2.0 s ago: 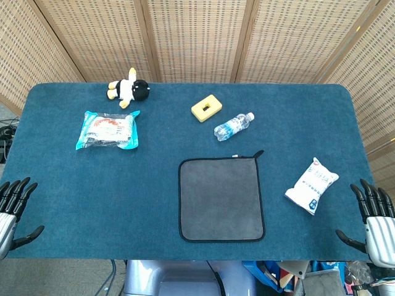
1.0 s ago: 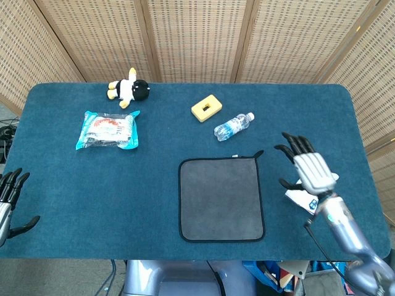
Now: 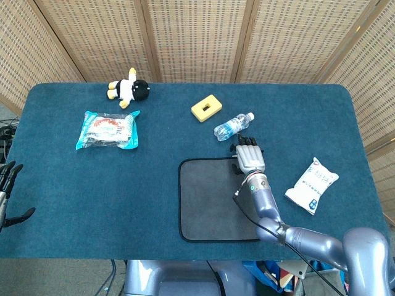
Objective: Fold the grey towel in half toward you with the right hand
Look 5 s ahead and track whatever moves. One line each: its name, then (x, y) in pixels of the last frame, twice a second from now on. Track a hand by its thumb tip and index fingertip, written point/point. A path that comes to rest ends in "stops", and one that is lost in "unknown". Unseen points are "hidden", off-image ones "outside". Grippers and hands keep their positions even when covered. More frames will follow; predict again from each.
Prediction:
grey and green towel: (221, 199) (221, 199) (221, 199) (220, 200) (220, 202) (220, 207) (221, 213) (221, 216) stops
left robot hand: (34, 208)/(23, 165) (33, 207)/(21, 163) (34, 207)/(21, 163) (35, 207)/(22, 163) (37, 208)/(26, 165) (40, 212)/(31, 168) (41, 214)/(32, 171) stops
right robot hand: (233, 165)/(230, 150) (229, 165)/(226, 153) (229, 162)/(227, 156) (228, 163)/(227, 157) (227, 166)/(225, 160) (225, 180)/(223, 168) (225, 198)/(222, 180) (225, 212)/(220, 193) (230, 218)/(225, 199) (231, 220)/(225, 201) (234, 220)/(222, 199)

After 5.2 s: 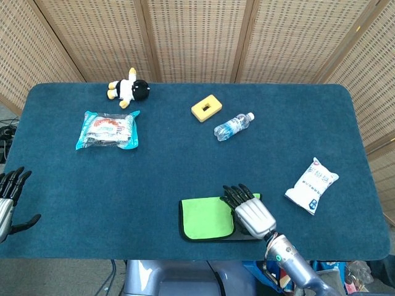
right robot hand: (235, 220)/(221, 198) (242, 208)/(229, 186) (243, 206)/(233, 187) (246, 205)/(241, 192) (246, 203)/(243, 194) (249, 205)/(246, 196) (256, 208)/(253, 192) (261, 213)/(255, 195) (268, 226)/(258, 198) (275, 241)/(260, 201) (289, 223)/(276, 181)

